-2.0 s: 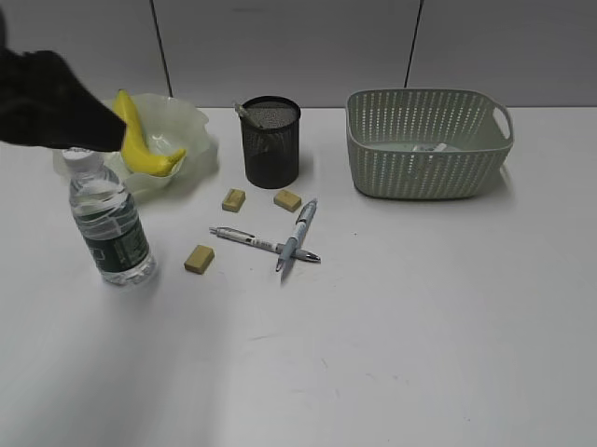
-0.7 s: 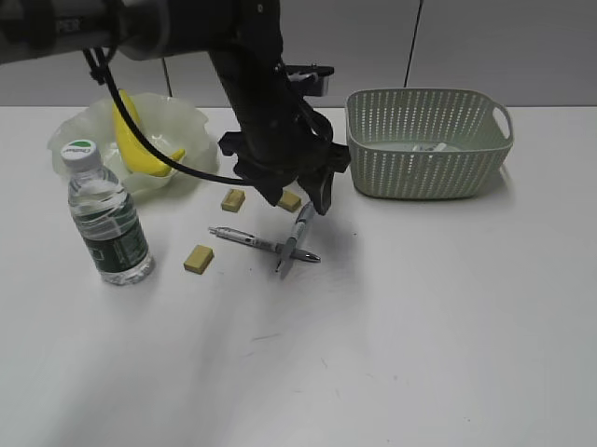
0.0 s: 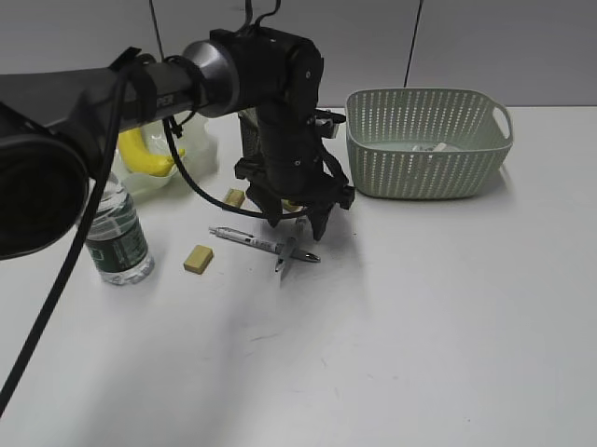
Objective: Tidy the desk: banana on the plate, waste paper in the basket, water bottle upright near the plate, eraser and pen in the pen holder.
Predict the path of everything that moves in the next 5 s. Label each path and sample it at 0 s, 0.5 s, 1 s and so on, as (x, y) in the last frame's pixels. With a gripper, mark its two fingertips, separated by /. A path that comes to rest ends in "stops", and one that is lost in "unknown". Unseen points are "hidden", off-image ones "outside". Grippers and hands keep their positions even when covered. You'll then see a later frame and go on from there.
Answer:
light blue pen: (292, 237) (298, 204) (315, 129) (286, 65) (272, 27) (282, 28) (293, 30) (285, 46) (272, 55) (275, 95) (277, 126)
robot's left gripper: (279, 220)/(316, 232) (307, 210)/(313, 212) (327, 114)/(334, 116) (273, 13)/(281, 14) outside outside (296, 3)/(303, 3) (288, 21)/(295, 21) (273, 45)/(279, 45) (265, 71)/(289, 71) (247, 7)/(284, 6)

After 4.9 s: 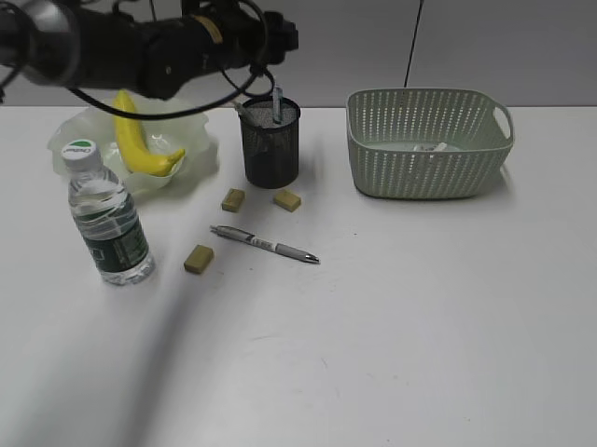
robot's left gripper: (257, 34)/(291, 34) outside outside outside stops
robot's right gripper: outside outside outside outside outside outside (432, 154)/(453, 131) (282, 196)/(296, 176) (260, 227)/(275, 207) (253, 254)/(268, 235) (260, 241)/(265, 236)

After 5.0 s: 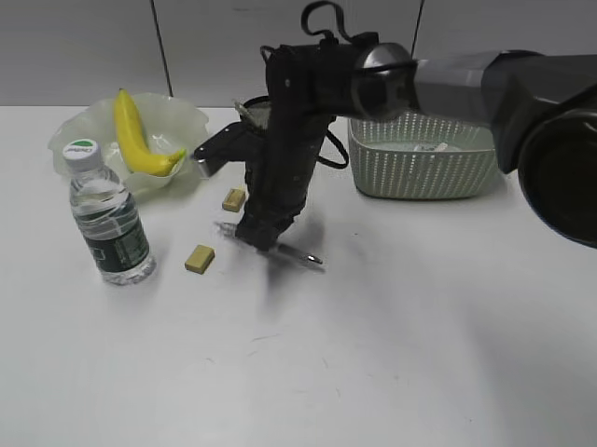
white pen with grey grip: (269, 244) (227, 65) (256, 46) (265, 50) (266, 62) (266, 82) (266, 107) (266, 114) stops
robot's right gripper: (260, 241)/(265, 236) (223, 69)/(230, 65) (248, 33)/(255, 30) (265, 42)/(273, 40) (259, 63)/(267, 61) (261, 78)/(269, 77) (246, 91)/(275, 86) (233, 63)/(262, 51) (327, 149)/(357, 134) (414, 184)/(450, 166) outside

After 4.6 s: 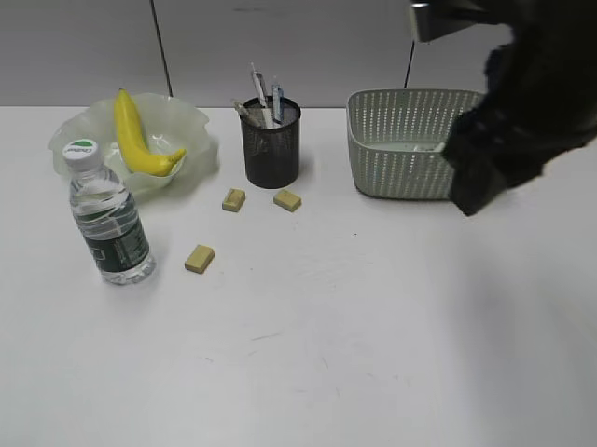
robot's left gripper: outside outside outside outside/(7, 179) (160, 110)/(196, 118) (218, 155)/(249, 163) (198, 209)/(231, 222) (193, 235)/(224, 249) (190, 242)/(220, 257) (186, 245)/(215, 259) (187, 248)/(217, 261)
robot's right gripper: (460, 199)/(498, 178) outside outside stops

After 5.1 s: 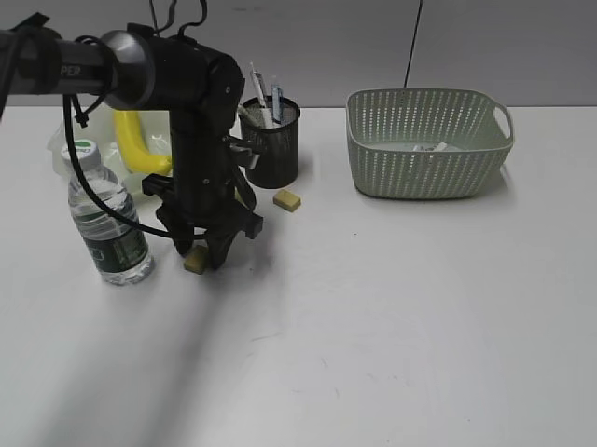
white pen with grey grip: (266, 114) hidden hidden (268, 121) (268, 123) stops
tan eraser: (197, 259) (226, 207) (253, 160) hidden hidden hidden hidden hidden hidden hidden hidden
robot's left gripper: (189, 249)/(217, 261) (203, 246)/(216, 251) (253, 141)/(267, 145) (277, 75)/(291, 79) (262, 92)/(275, 96) (258, 86)/(283, 94) (232, 36)/(261, 44) outside outside outside outside

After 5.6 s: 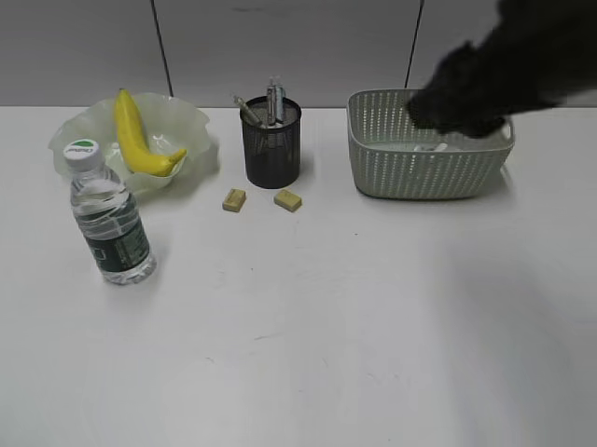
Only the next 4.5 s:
robot's right gripper: (423, 116)/(462, 92) (303, 143)/(331, 124) (273, 190)/(302, 172) (271, 200)/(299, 182) (284, 203)/(294, 196) (289, 178)/(300, 171) (265, 67)/(279, 59) (256, 92)/(269, 85) (260, 94)/(279, 85) (265, 96)/(289, 85)

